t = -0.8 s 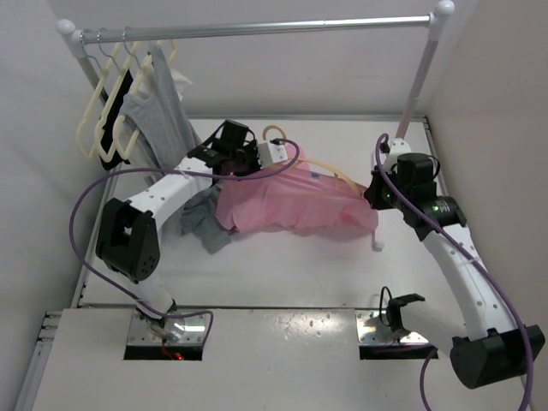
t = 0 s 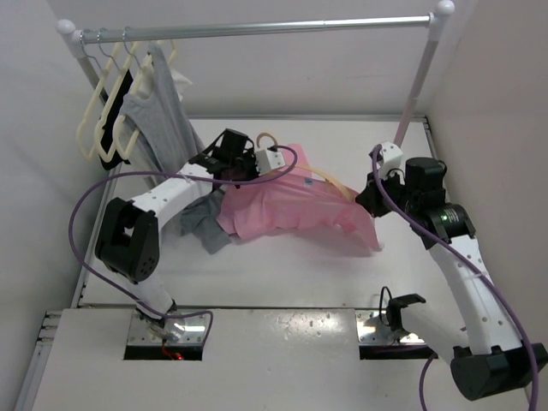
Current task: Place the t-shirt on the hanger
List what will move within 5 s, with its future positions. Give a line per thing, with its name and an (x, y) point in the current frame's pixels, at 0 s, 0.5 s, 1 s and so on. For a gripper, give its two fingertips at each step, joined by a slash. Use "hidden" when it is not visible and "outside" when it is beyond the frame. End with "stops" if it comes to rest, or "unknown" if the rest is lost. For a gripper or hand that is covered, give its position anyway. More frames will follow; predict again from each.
pink t-shirt: (293, 201) (289, 200) (289, 203) (289, 205) (288, 204) (287, 203) (291, 208) (294, 210) (295, 211) stops
beige plastic hanger: (285, 174) (284, 171) (280, 178) (278, 182) (280, 174) (279, 172) (277, 186) (280, 190) (285, 192) (289, 195) (289, 194)
robot's left gripper: (248, 172)/(248, 174) (244, 169)/(245, 171) (242, 169)/(243, 171) (241, 176)/(241, 178) (244, 158)/(245, 160) (244, 164)/(245, 166) (238, 175)/(239, 177) (245, 177)/(246, 179) (260, 190)/(260, 192) (266, 191)/(267, 193) (270, 190)/(271, 192)
robot's right gripper: (359, 198)/(359, 198) (356, 197)/(356, 197) (351, 205)/(351, 205) (350, 203)/(350, 203) (348, 207)/(348, 207) (343, 207)/(343, 207) (339, 204)/(339, 204) (336, 196)/(336, 196) (322, 191)/(335, 190) (324, 195)/(340, 183) (309, 204)/(322, 193)

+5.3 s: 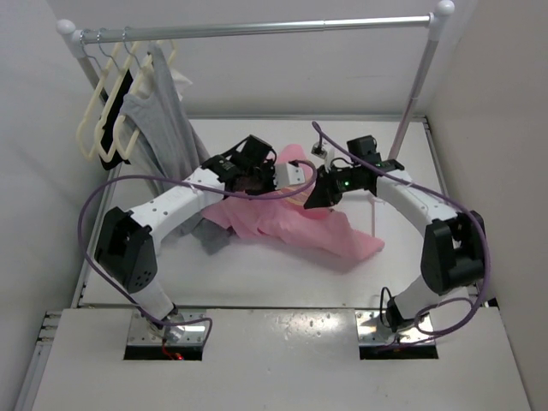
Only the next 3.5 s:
pink t-shirt: (295, 215) (314, 207) (345, 170) (364, 127) (360, 104) (364, 102) (371, 125) (377, 134)
beige plastic hanger: (287, 193) (329, 176) (368, 121) (392, 67) (396, 46) (395, 44) (397, 56) (399, 60)
robot's left gripper: (266, 186)/(266, 188) (261, 164)/(269, 186) (256, 123)/(276, 150) (241, 172)/(259, 198) (238, 180)/(256, 205) (236, 182)/(255, 207) (238, 185)/(257, 210) (217, 226)/(235, 248)
robot's right gripper: (307, 204)/(308, 203) (332, 190)/(334, 189) (371, 139)/(374, 138) (399, 91)/(402, 90) (400, 62)/(403, 62) (387, 79)/(409, 78) (407, 124)/(449, 124) (435, 202)/(472, 217)

